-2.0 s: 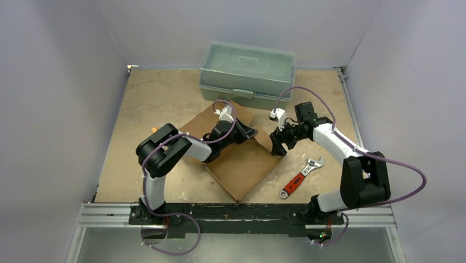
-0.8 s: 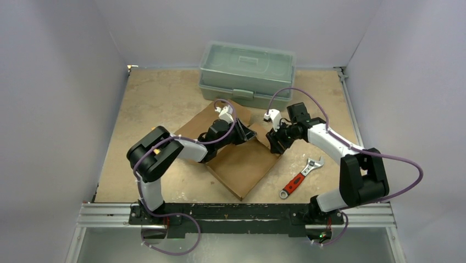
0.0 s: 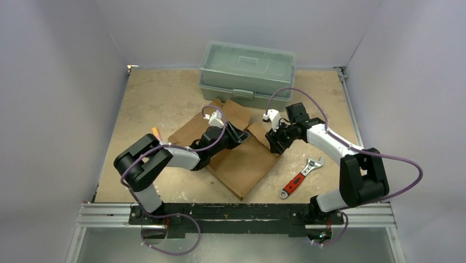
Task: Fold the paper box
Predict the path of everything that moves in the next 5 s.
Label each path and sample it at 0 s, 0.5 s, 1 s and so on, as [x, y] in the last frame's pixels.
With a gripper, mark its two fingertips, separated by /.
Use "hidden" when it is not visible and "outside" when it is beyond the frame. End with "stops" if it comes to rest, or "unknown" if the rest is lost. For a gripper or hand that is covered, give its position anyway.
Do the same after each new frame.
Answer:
robot's left gripper: [246, 136]/[250, 134] [251, 139]/[251, 139] [252, 135]/[252, 134] [256, 133]/[257, 132] [252, 141]/[256, 139] [257, 141]/[263, 137] [265, 140]/[267, 137] stops

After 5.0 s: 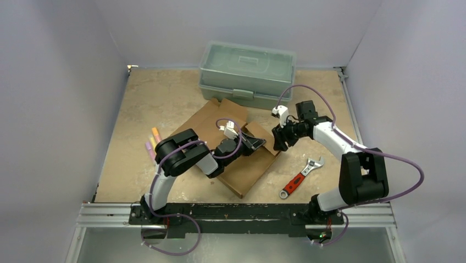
robot's left gripper: [265, 141]/[265, 140] [262, 143]/[264, 142] [257, 144]/[260, 142] [255, 134]/[256, 134] [254, 134]/[255, 134] [256, 133]/[257, 133] [252, 130]/[260, 127] [249, 127]/[264, 119] [251, 130]/[263, 123] [256, 129]/[258, 128] [254, 131]/[260, 128]
robot's right gripper: [274, 148]/[280, 141] [274, 148]/[277, 144] [274, 147]/[277, 143] [275, 147]/[278, 144] [275, 147]/[277, 145] [275, 146]/[275, 145] [275, 144]/[275, 144] [275, 144]/[275, 144] [275, 144]/[275, 144] [271, 146]/[275, 141] [268, 140]/[268, 140]

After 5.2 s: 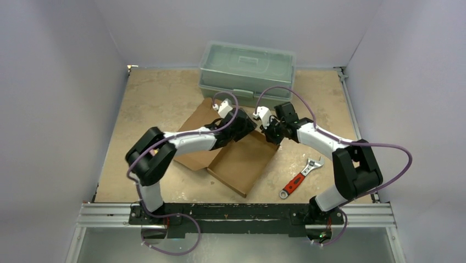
brown cardboard box: [227, 147] [227, 147] [227, 147] [228, 147] [229, 147] [229, 147] [228, 146] [229, 145] [230, 144] [234, 142] [240, 140]
robot's left gripper: [245, 132]/[255, 125] [202, 129]/[219, 123] [191, 159]/[205, 155] [193, 167]/[207, 158] [193, 167]/[206, 156] [188, 177]/[201, 167] [193, 171]/[202, 162] [191, 158]/[192, 157] [190, 150]/[191, 150] [202, 138]/[203, 138] [205, 132]/[206, 132]
robot's right gripper: [267, 139]/[267, 139] [265, 142]/[268, 139] [258, 136]/[261, 130] [261, 135]/[261, 135] [261, 137]/[267, 127] [264, 144]/[268, 133] [270, 148]/[274, 130] [271, 149]/[274, 131] [269, 140]/[276, 124] [274, 117]/[284, 107] [277, 118]/[277, 118]

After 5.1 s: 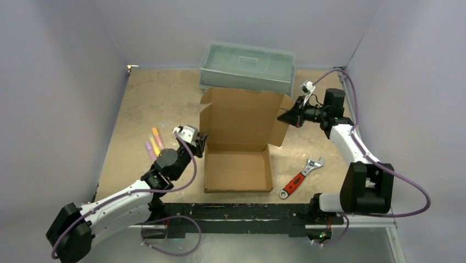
brown cardboard box: [241, 139] [255, 124] [256, 123] [256, 123] [256, 123] [256, 123] [256, 123] [256, 123] [255, 124] stops
purple highlighter: [151, 153] [151, 153] [151, 153] [151, 153] [151, 153] [152, 153] [153, 153] [165, 149] [213, 144] [249, 146] [253, 157]
robot's left gripper: [202, 131]/[207, 133] [179, 142]/[200, 140] [149, 143]/[168, 134] [143, 143]/[149, 139] [147, 153]/[154, 148] [148, 153]/[152, 151] [151, 154]/[155, 151] [158, 145]/[161, 143] [217, 147]/[219, 148] [251, 143]/[254, 146] [243, 135]/[255, 147]
robot's right gripper: [278, 117]/[278, 117] [293, 105]/[293, 105] [294, 105]/[294, 105] [294, 105]/[294, 105] [294, 105]/[294, 105] [294, 105]/[294, 105] [294, 105]/[294, 105] [294, 105]/[294, 105] [293, 107]/[293, 107] stops

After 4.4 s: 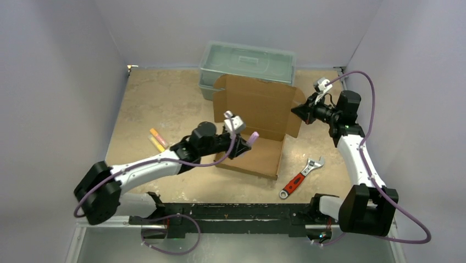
purple highlighter: [248, 143] [253, 157] stops
orange highlighter: [159, 138] [159, 138] [159, 138] [159, 138] [159, 138] [160, 137] [170, 135] [203, 135] [231, 142] [245, 152] [245, 153]
robot's left gripper: [248, 144]/[250, 147] [247, 137]/[257, 149] [193, 133]/[200, 131] [161, 141]/[173, 132] [155, 139]/[159, 136] [156, 139]/[160, 135] [168, 135]/[170, 133] [211, 137]/[213, 136] [230, 133]/[233, 135] [221, 132]/[228, 134] [170, 137]/[183, 129]

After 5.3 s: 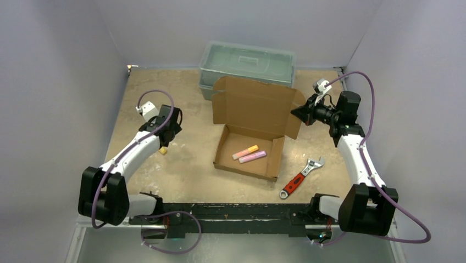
brown cardboard box: [253, 126] [253, 126] [253, 126] [253, 126] [253, 126] [253, 127] [253, 127] [252, 129] [252, 129] [244, 131] [237, 133]
yellow highlighter: [157, 145] [157, 145] [156, 145] [184, 141] [213, 141] [235, 152] [230, 149] [229, 150] [228, 150] [224, 155] [224, 164]
robot's left gripper: [156, 141]/[171, 130] [147, 148]/[155, 140] [153, 146]/[156, 143] [170, 138]/[172, 136] [217, 138]/[218, 138] [233, 135]/[238, 138] [203, 126]/[216, 129] [204, 121]/[217, 124] [219, 104]/[221, 105] [208, 113]/[209, 113] [199, 125]/[200, 125]
robot's right gripper: [291, 110]/[291, 110] [291, 110]/[291, 110] [291, 110]/[291, 110] [291, 110]/[291, 110] [291, 110]/[291, 110] [291, 110]/[291, 110] [291, 111]/[291, 111] [291, 113]/[291, 113] [290, 115]/[290, 115] [288, 116]/[301, 103] [267, 145]/[276, 131]

